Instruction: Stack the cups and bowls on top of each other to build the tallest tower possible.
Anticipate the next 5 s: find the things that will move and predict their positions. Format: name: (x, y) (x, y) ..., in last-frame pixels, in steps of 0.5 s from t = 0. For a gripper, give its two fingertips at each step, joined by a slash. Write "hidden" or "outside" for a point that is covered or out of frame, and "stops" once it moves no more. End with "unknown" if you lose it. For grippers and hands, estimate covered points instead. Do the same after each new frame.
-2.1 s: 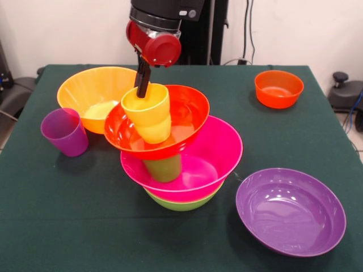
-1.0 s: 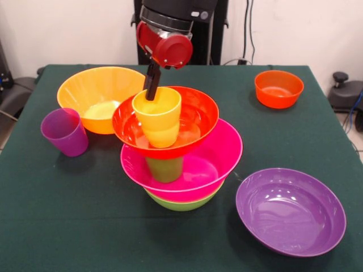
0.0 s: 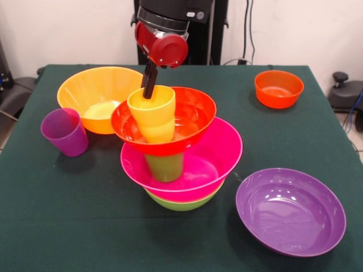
yellow cup: (153, 115) (155, 114) (159, 113) (159, 113) (159, 113) (156, 114) (155, 107) (154, 99) (152, 95) stops
gripper: (144, 95)/(144, 95) (147, 94)/(147, 94) (151, 92)/(151, 92) (151, 92)/(151, 92) (151, 92)/(151, 92) (160, 100)/(152, 90) (165, 103)/(157, 92) (174, 82)/(165, 71) (175, 64)/(166, 54) (164, 62)/(156, 52) (141, 65)/(136, 55)

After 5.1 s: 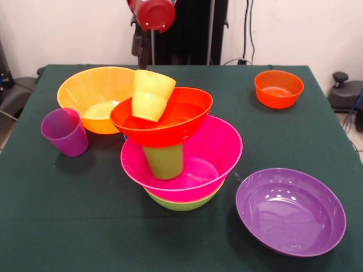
yellow cup: (152, 95) (152, 95) (152, 95) (152, 95) (152, 95) (156, 95) (161, 95) stops
gripper: (140, 66)/(134, 55) (140, 72)/(135, 61) (140, 72)/(135, 61) (140, 76)/(134, 66) (138, 81)/(133, 71) (140, 89)/(135, 78) (146, 94)/(140, 83) (149, 93)/(143, 82) (155, 75)/(150, 64) (159, 69)/(152, 58) (174, 88)/(166, 77)

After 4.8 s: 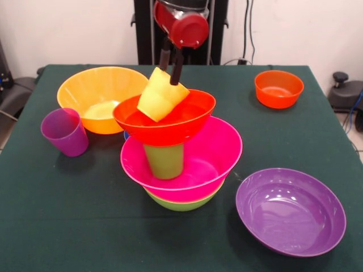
yellow cup: (163, 95) (159, 99) (154, 100) (150, 100) (148, 100) (163, 106) stops
wide red-orange bowl: (164, 117) (163, 113) (158, 112) (154, 112) (151, 113) (163, 118) stops
green cup: (164, 153) (164, 148) (162, 147) (160, 147) (158, 148) (165, 154) stops
pink bowl: (181, 157) (180, 152) (179, 149) (177, 148) (176, 148) (183, 155) stops
gripper: (169, 80)/(161, 68) (183, 98)/(175, 86) (177, 100)/(170, 88) (171, 100)/(165, 88) (175, 100)/(168, 87) (177, 90)/(170, 77) (183, 69)/(174, 56) (178, 68)/(169, 55) (177, 57)/(167, 44) (159, 21)/(151, 7) outside

